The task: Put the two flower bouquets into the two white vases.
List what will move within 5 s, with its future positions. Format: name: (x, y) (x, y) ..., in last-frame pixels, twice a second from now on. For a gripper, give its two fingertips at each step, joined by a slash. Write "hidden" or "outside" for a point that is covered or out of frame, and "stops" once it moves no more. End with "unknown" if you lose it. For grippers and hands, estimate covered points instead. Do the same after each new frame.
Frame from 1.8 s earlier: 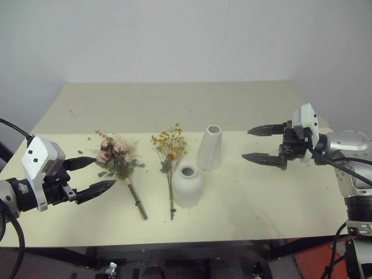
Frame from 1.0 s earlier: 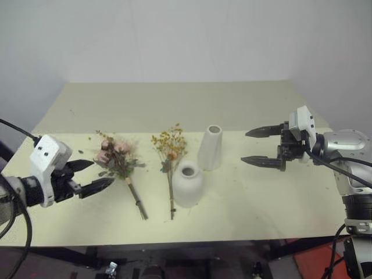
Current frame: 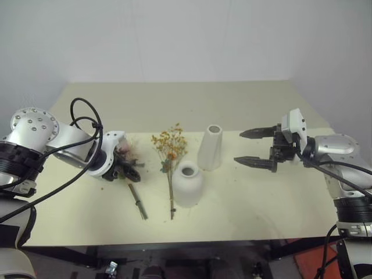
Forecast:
pink rose bouquet: (120, 167) (126, 166) (131, 164) (105, 131) (123, 74) (156, 34) (193, 29) (215, 31) (226, 37) (228, 40) (229, 41)
left gripper: (131, 172)/(139, 180) (128, 178)/(141, 180) (128, 177)/(134, 178) (101, 148)/(105, 150) (126, 103)/(129, 106) (164, 70)/(168, 72) (199, 62)/(202, 64) (221, 64)/(224, 66) (229, 71)/(232, 74) (229, 75)/(233, 78) (229, 77)/(232, 80)
right gripper: (239, 135)/(234, 159) (238, 138)/(232, 161) (238, 139)/(231, 162) (238, 139)/(231, 163) (241, 135)/(233, 158) (247, 131)/(237, 152) (254, 130)/(241, 148) (256, 132)/(242, 149) (258, 133)/(244, 150) stops

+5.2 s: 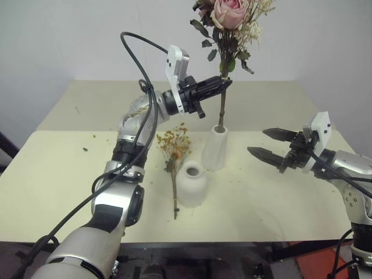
pink rose bouquet: (230, 42) (234, 65) (234, 87) (236, 94) (240, 96) stops
yellow flower bouquet: (174, 160) (174, 160) (174, 160) (174, 160) (174, 160) (174, 160) (172, 159) (153, 113) (164, 53) (196, 56) (212, 71)
left gripper: (229, 78)/(233, 81) (226, 102)/(229, 106) (221, 118)/(227, 125) (204, 135)/(212, 144) (184, 157)/(190, 163) (174, 169)/(180, 174) (165, 171)/(169, 174) (147, 131)/(151, 134) (164, 85)/(169, 88) (195, 93)/(199, 95) (206, 109)/(210, 111)
right gripper: (262, 131)/(247, 148) (263, 131)/(248, 148) (264, 130)/(248, 147) (263, 131)/(248, 148) (261, 132)/(247, 151) (260, 133)/(247, 152) (259, 133)/(247, 153) (259, 144)/(254, 167) (260, 142)/(259, 171) (262, 139)/(263, 169) (262, 141)/(262, 171)

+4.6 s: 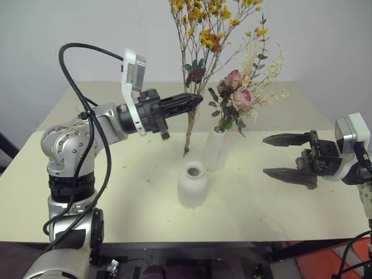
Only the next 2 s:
yellow flower bouquet: (203, 58) (214, 74) (222, 90) (216, 105) (210, 125)
left gripper: (200, 96)/(203, 99) (208, 112)/(211, 115) (213, 126)/(216, 129) (208, 135)/(211, 138) (200, 145)/(206, 158)
right gripper: (262, 140)/(263, 170) (262, 141)/(261, 171) (261, 142)/(260, 172) (260, 145)/(260, 175) (261, 149)/(260, 177)

